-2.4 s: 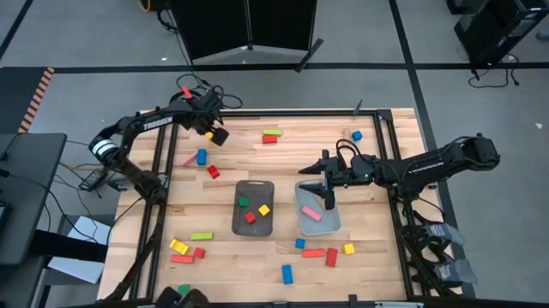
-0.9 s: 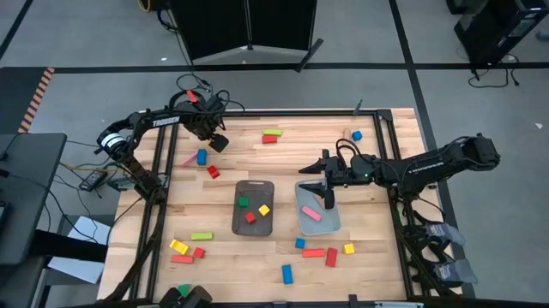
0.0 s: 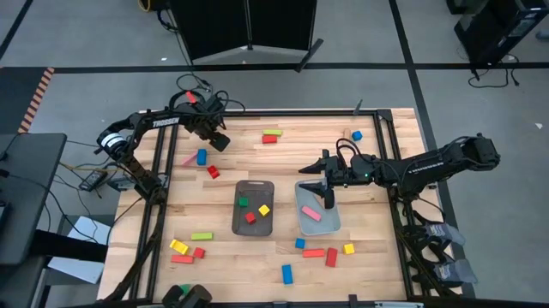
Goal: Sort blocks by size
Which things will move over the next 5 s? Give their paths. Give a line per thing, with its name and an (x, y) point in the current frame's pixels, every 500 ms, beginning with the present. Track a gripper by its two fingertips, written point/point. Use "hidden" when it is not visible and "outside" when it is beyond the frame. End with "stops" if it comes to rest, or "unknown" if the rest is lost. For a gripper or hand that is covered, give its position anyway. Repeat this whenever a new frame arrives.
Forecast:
yellow cylinder block: hidden hidden hidden (296, 212) (299, 208) (310, 210) (314, 221) stops
robot's left gripper: (211, 137)/(217, 141) (214, 137)/(219, 141) (257, 146)/(259, 152) (294, 193)/(293, 200) (303, 203)/(301, 210) (314, 198)/(315, 209) (305, 179)/(307, 194) (269, 176)/(270, 189) (256, 179)/(257, 192) stops
robot's right gripper: (299, 185)/(299, 172) (299, 185)/(299, 172) (312, 194)/(306, 178) (336, 199)/(326, 182) (337, 202)/(326, 185) (332, 196)/(323, 179) (316, 166)/(320, 153) (337, 140)/(348, 136) (349, 137)/(361, 134) stops

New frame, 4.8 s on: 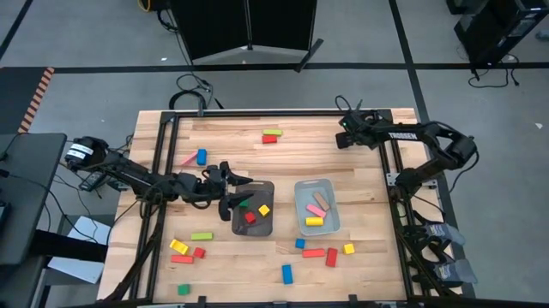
blue cube: hidden hidden hidden hidden (292, 186) (261, 207) (252, 202) stops
robot's left gripper: (253, 180)/(254, 193) (253, 181)/(254, 194) (253, 181)/(254, 194) (253, 181)/(254, 195) (253, 180)/(254, 193) (252, 176)/(253, 189) (249, 177)/(251, 187) (232, 192)/(235, 202) (211, 222)/(214, 235) (206, 227)/(209, 243) (207, 231)/(208, 241)
robot's right gripper: (351, 138)/(362, 135) (352, 137)/(359, 135) (341, 130)/(348, 128) (325, 156)/(323, 148) (290, 196)/(288, 188) (259, 213)/(259, 201) (284, 190)/(286, 173) (313, 181)/(314, 167) stops

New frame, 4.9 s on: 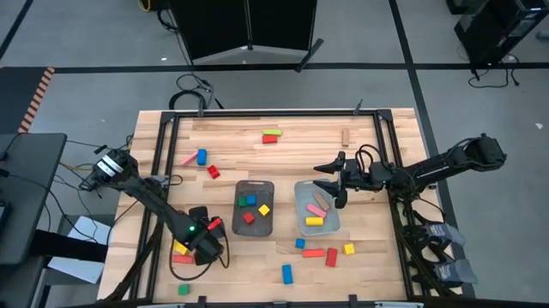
lime green long block: hidden hidden hidden (205, 238) (252, 225) (302, 212) (314, 212) (311, 217) stops
robot's left gripper: (207, 230)/(209, 242) (211, 230)/(212, 235) (223, 237)/(220, 245) (212, 226)/(209, 235) (254, 214)/(254, 222) (310, 201)/(311, 208) (323, 205)/(324, 213) (299, 182)/(303, 200) (251, 172)/(253, 188) (243, 166)/(245, 183) (245, 169)/(247, 185)
robot's right gripper: (312, 181)/(313, 168) (312, 181)/(313, 168) (313, 180)/(313, 167) (313, 179)/(314, 167) (312, 176)/(313, 163) (308, 180)/(307, 163) (325, 169)/(326, 151) (322, 190)/(322, 174) (338, 245)/(334, 230) (349, 256)/(347, 241) (347, 253)/(347, 242)

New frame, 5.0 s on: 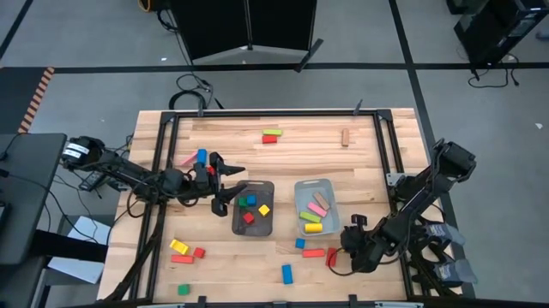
yellow cube: hidden (357, 260) (306, 228) (265, 200) (263, 196) stops
robot's left gripper: (245, 169)/(247, 185) (244, 168)/(246, 185) (237, 161)/(237, 177) (235, 161)/(235, 177) (239, 159)/(243, 173) (223, 152)/(230, 166) (213, 149)/(219, 162) (215, 162)/(212, 176) (214, 165)/(211, 178) (214, 165)/(211, 178) (218, 165)/(218, 172)
robot's right gripper: (347, 253)/(347, 242) (356, 268)/(352, 259) (294, 224)/(292, 214) (259, 205)/(260, 196) (274, 189)/(278, 170) (315, 184)/(317, 169) (317, 193)/(317, 177) (318, 199)/(317, 183) (318, 199)/(317, 182) stops

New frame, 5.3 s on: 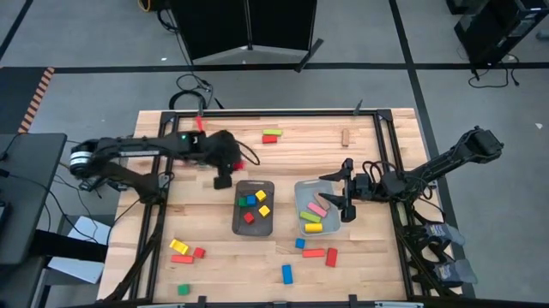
red cube: (238, 165) hidden (253, 210) stops
plain wooden long block: (346, 137) (346, 137) hidden hidden (346, 137) (346, 137) (337, 135) (322, 131) (317, 176) (311, 203) (312, 205)
robot's left gripper: (239, 163)/(239, 171) (253, 208)/(252, 217) (257, 190)/(257, 209) (247, 186)/(250, 204) (243, 188)/(247, 206) (241, 192)/(244, 209) (241, 191)/(244, 209) (241, 190)/(245, 207) (242, 188)/(247, 205) stops
robot's right gripper: (318, 194)/(319, 178) (318, 186)/(319, 170) (317, 159)/(326, 148) (334, 132)/(346, 128) (339, 134)/(352, 132) (341, 140)/(351, 139) (342, 141)/(347, 140) (320, 134)/(324, 132) (319, 182)/(316, 176) (313, 205)/(313, 199) (313, 212)/(314, 194)

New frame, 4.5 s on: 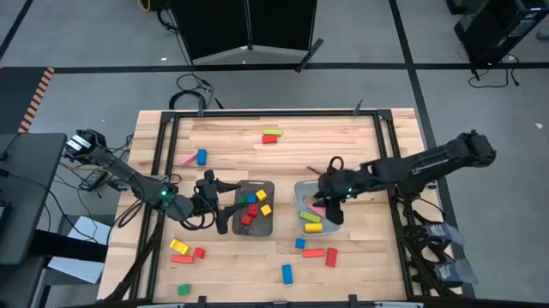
red cube: (199, 252) hidden hidden hidden hidden (232, 232) hidden hidden hidden (253, 214) (253, 214)
robot's left gripper: (242, 186)/(247, 203) (242, 186)/(247, 201) (227, 222)/(226, 238) (204, 239)/(201, 260) (200, 246)/(198, 260) (217, 235)/(216, 243) (257, 202)/(258, 210) (257, 190)/(261, 212) (259, 186)/(263, 203) (254, 180)/(259, 196) (254, 180)/(260, 195)
robot's right gripper: (313, 205)/(313, 199) (313, 212)/(314, 194) (317, 206)/(317, 188) (314, 206)/(314, 189) (314, 206)/(314, 189) (314, 204)/(314, 188) (313, 202)/(314, 186) (308, 217)/(308, 199) (318, 231)/(317, 210) (316, 221)/(313, 202) (334, 274)/(321, 257)

